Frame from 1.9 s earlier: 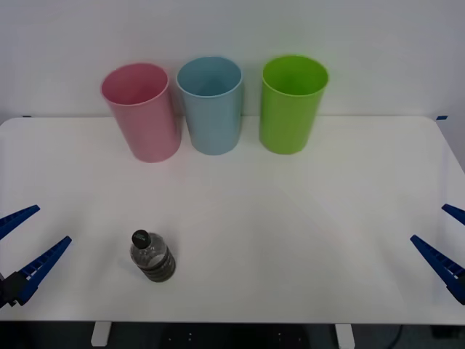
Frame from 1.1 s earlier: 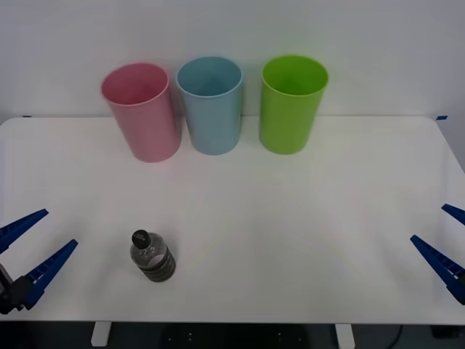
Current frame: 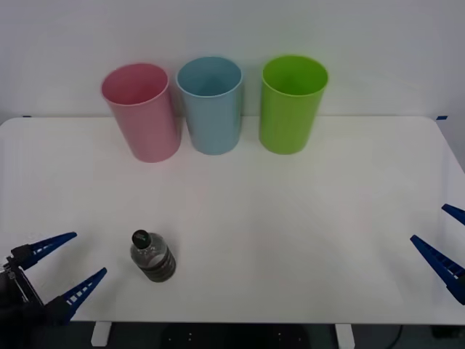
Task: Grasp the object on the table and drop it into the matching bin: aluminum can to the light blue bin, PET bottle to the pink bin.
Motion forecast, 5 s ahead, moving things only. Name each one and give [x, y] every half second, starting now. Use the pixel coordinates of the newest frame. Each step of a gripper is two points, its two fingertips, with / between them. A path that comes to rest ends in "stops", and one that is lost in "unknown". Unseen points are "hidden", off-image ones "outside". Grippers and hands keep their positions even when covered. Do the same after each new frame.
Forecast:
PET bottle with black cap: [153, 257] [153, 257] [153, 257] [153, 257] [153, 257] [152, 256] [150, 252] [143, 248] [119, 232] [96, 216] [64, 188]
robot's left gripper: [104, 268]/[76, 235] [123, 273]/[101, 236] [138, 274]/[119, 235] [148, 272]/[131, 232] [162, 269]/[146, 229] [168, 269]/[152, 229] [164, 256]/[157, 238] [157, 247]/[154, 240] [138, 230]/[133, 224] [112, 213]/[105, 208] [81, 183]/[74, 180]

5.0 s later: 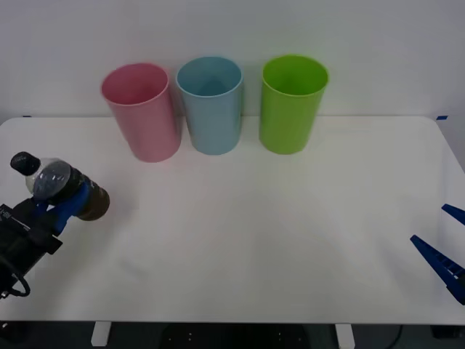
PET bottle with black cap: [64, 188] [49, 139] [39, 97] [64, 77] [88, 56] [110, 49] [125, 69] [140, 90] hidden hidden hidden
robot's left gripper: [81, 183]/[74, 180] [65, 134]/[57, 132] [53, 92]/[45, 90] [69, 64]/[61, 62] [98, 46]/[90, 44] [120, 37]/[113, 36] [132, 36]/[125, 34] [141, 37]/[114, 30] [142, 41]/[107, 34] [125, 54]/[95, 49] [102, 95]/[75, 83]

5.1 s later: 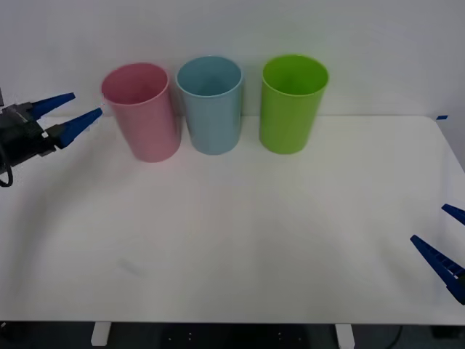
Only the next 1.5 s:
robot's left gripper: [97, 109]/[72, 95] [69, 152]/[44, 131] [31, 199]/[5, 171] [3, 247]/outside

